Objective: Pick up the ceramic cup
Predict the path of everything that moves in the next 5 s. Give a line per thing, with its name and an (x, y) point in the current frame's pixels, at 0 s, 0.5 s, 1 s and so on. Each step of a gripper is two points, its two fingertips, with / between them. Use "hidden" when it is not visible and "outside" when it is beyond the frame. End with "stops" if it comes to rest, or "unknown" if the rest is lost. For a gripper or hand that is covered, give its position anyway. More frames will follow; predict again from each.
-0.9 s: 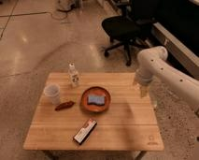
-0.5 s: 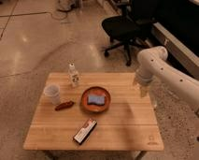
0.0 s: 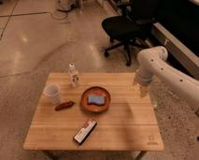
robot's right gripper: (140, 96)/(131, 83) (140, 96)/(131, 83) (140, 96)/(131, 83) (140, 96)/(131, 83) (128, 86)/(118, 73) (119, 86)/(105, 75) (111, 91)/(95, 83) (100, 91)/(83, 84) (89, 92)/(70, 87) (75, 91)/(58, 87) (69, 91)/(52, 86)

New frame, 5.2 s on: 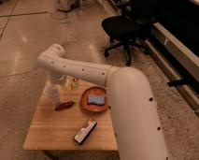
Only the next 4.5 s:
clear plastic cup: (53, 94) (53, 94) (53, 94) (53, 94) (53, 94) (53, 94) (52, 94) (52, 95) (51, 96) (46, 93)
robot's right gripper: (68, 91)/(51, 87) (65, 94)/(48, 91) (63, 97)/(47, 95) (62, 99)/(47, 97) (63, 99)/(47, 97) (62, 99)/(48, 98) (65, 99)/(46, 96) (61, 99)/(52, 97) (56, 99)/(54, 98) (52, 96)/(51, 95)

